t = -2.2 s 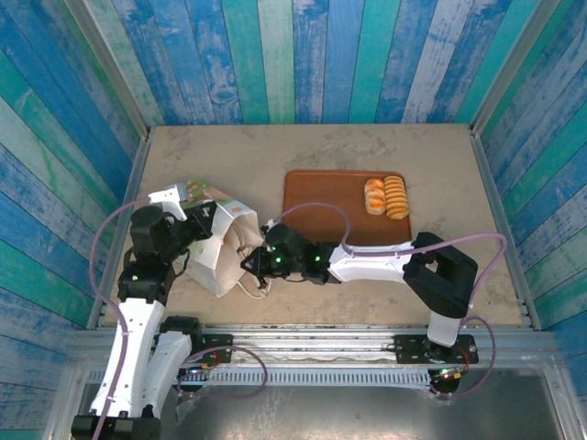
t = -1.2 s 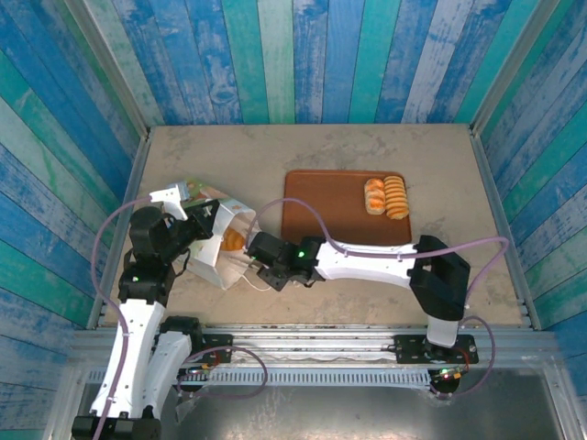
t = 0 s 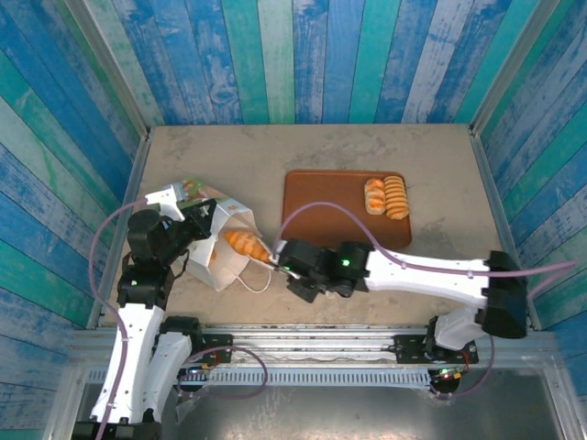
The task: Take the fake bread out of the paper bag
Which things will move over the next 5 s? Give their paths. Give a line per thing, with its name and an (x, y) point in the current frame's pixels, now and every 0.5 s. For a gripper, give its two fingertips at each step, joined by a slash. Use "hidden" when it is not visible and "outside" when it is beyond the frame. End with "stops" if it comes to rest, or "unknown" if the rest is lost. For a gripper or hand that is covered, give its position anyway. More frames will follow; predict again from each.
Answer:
printed paper bag: (209, 232) (207, 232) (207, 233) (206, 233) (205, 234) (204, 235) (202, 235) (200, 236) (196, 236) stops
striped croissant: (247, 245) (323, 214) (331, 209) (340, 203) (347, 198) stops
knotted bread roll: (204, 253) (202, 254) (201, 255) (200, 256) (199, 257) (196, 258) (194, 259) (193, 259) (190, 260) (189, 260) (202, 257)
white-tipped tongs: (277, 265) (352, 254) (351, 240) (349, 226) (344, 219) (327, 239) (309, 259) (261, 282) (228, 282) (216, 275) (229, 273)
robot's left gripper: (214, 201)/(214, 201) (210, 199)/(210, 199) (209, 202)/(209, 202) (212, 203)/(212, 203) (212, 203)/(213, 203) (212, 203)/(212, 203) (203, 205)/(203, 205) stops
robot's right gripper: (293, 280)/(297, 272) (351, 268)/(360, 262) (353, 240)/(362, 239) (345, 231)/(358, 231) (342, 224)/(361, 225) (349, 225)/(369, 225) (323, 266)/(332, 260) (266, 306)/(276, 292) (234, 294)/(248, 277) (224, 286)/(237, 271) (237, 286)/(244, 277)

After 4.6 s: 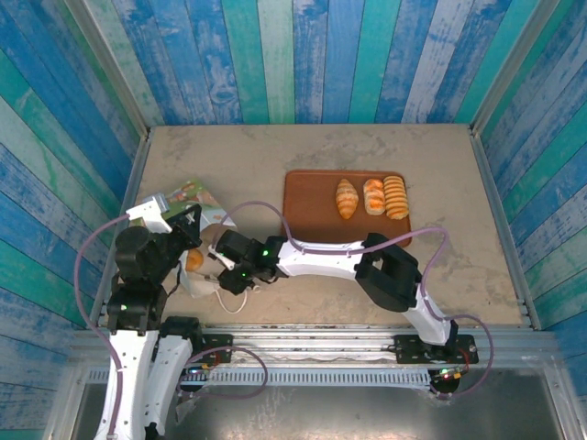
knotted bread roll: (189, 259) (205, 256) (215, 253) (212, 257) (217, 256) (221, 258) (228, 256) (279, 245) (368, 224) (381, 233) (382, 228)
white-tipped tongs: (215, 274) (233, 272) (240, 272) (232, 268) (238, 269) (241, 269) (251, 268) (306, 267) (380, 256) (389, 256) (389, 249)
robot's left gripper: (199, 206)/(199, 206) (200, 207)/(200, 207) (201, 207)/(201, 207) (204, 207)/(204, 207) (204, 207)/(204, 207) (211, 210)/(211, 210) (213, 211)/(213, 211) (210, 209)/(210, 209) (207, 209)/(207, 209) (210, 211)/(210, 211) (211, 214)/(211, 214)
robot's right gripper: (223, 285)/(235, 271) (241, 285)/(248, 277) (250, 286)/(262, 273) (240, 283)/(251, 271) (252, 282)/(260, 272) (250, 286)/(262, 271) (251, 283)/(259, 273) (309, 287)/(318, 278) (383, 266)/(397, 265) (382, 269)/(396, 268) (382, 262)/(402, 262)

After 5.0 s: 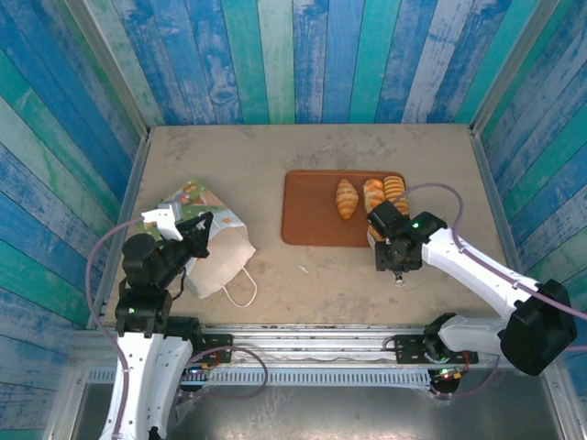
white-tipped tongs: (389, 249) (392, 247) (388, 244) (359, 246) (311, 251) (289, 257) (276, 262) (270, 269) (266, 276) (259, 280) (237, 271)
robot's left gripper: (211, 214)/(211, 214) (211, 214)/(211, 214) (211, 214)/(211, 214) (211, 210)/(211, 210) (208, 208)/(208, 208) (206, 205)/(206, 205) (199, 206)/(199, 206) stops
robot's right gripper: (382, 262)/(402, 262) (384, 260)/(400, 259) (380, 258)/(401, 257) (365, 242)/(380, 241) (312, 261)/(324, 253) (292, 273)/(302, 263) (282, 274)/(292, 264) (269, 279)/(278, 269) (286, 277)/(297, 267) (260, 298)/(268, 286) (226, 280)/(239, 267)

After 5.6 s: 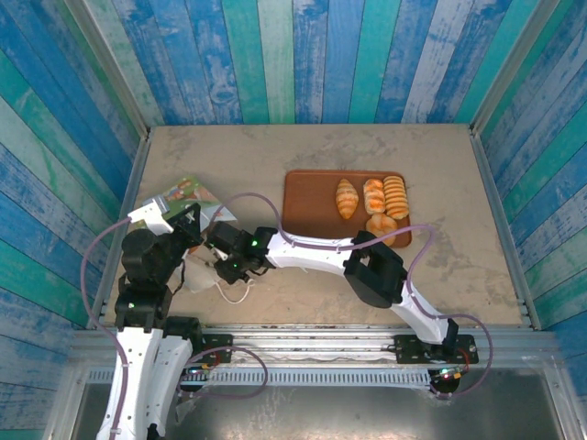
round brown bun: (187, 240) (205, 245) (212, 250) (212, 252) (212, 253) (212, 250) (237, 252) (260, 239) (278, 217) (296, 195) (303, 186)
white-tipped tongs: (211, 259) (237, 264) (242, 267) (235, 266) (235, 266) (235, 263) (268, 270) (291, 261) (300, 240) (310, 220) (314, 209)
robot's right gripper: (221, 274)/(230, 266) (244, 278)/(252, 270) (251, 284)/(261, 273) (236, 278)/(248, 263) (247, 282)/(258, 267) (246, 278)/(254, 267) (275, 286)/(282, 276) (318, 276)/(326, 268) (330, 235)/(340, 231) (314, 228)/(327, 222) (312, 221)/(326, 215)

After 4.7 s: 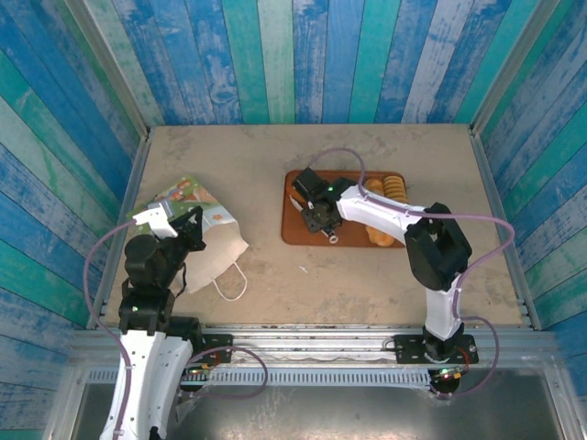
white-tipped tongs: (314, 212) (315, 208) (316, 203) (328, 211) (337, 222) (313, 253) (281, 279) (250, 269) (232, 259) (214, 249) (209, 247)
robot's left gripper: (200, 208)/(201, 208) (201, 208)/(201, 208) (201, 209)/(201, 209) (200, 206)/(200, 206) (202, 205)/(202, 205) (204, 202)/(204, 202) (207, 202)/(207, 202) (220, 202)/(220, 202) (214, 203)/(214, 203) (213, 204)/(213, 204) (207, 205)/(207, 205)
robot's right gripper: (313, 223)/(327, 217) (311, 220)/(326, 213) (312, 216)/(330, 208) (326, 225)/(342, 217) (338, 236)/(352, 228) (321, 267)/(330, 258) (288, 297)/(295, 285) (252, 275)/(263, 263) (241, 257)/(252, 244) (232, 252)/(242, 239) (232, 248)/(238, 239)

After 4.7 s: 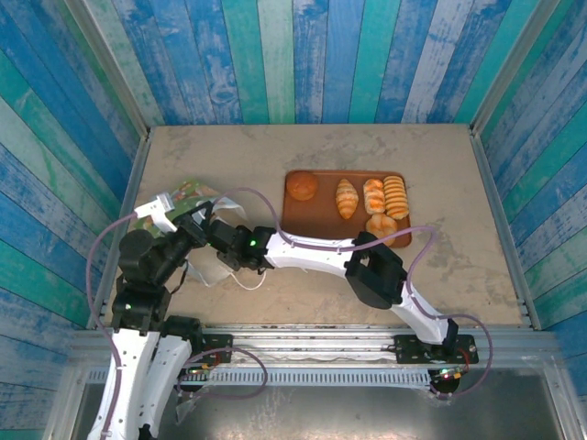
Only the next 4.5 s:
printed paper bag: (196, 230) (196, 231) (207, 241) (208, 244) (208, 247) (200, 237) stops
long golden loaf: hidden hidden (209, 242) (211, 252) (212, 262) (207, 252) (205, 246) (205, 245) (207, 244) (219, 245)
white-tipped tongs: (209, 247) (209, 247) (230, 263) (239, 275) (248, 286) (242, 274) (234, 264) (226, 259) (224, 257) (246, 261)
robot's right gripper: (228, 250)/(238, 237) (237, 247)/(242, 240) (250, 266)/(255, 258) (261, 287)/(267, 277) (259, 302)/(267, 285) (260, 289)/(268, 270) (246, 276)/(252, 257) (242, 267)/(246, 249) (250, 267)/(254, 254) (263, 273)/(268, 262)

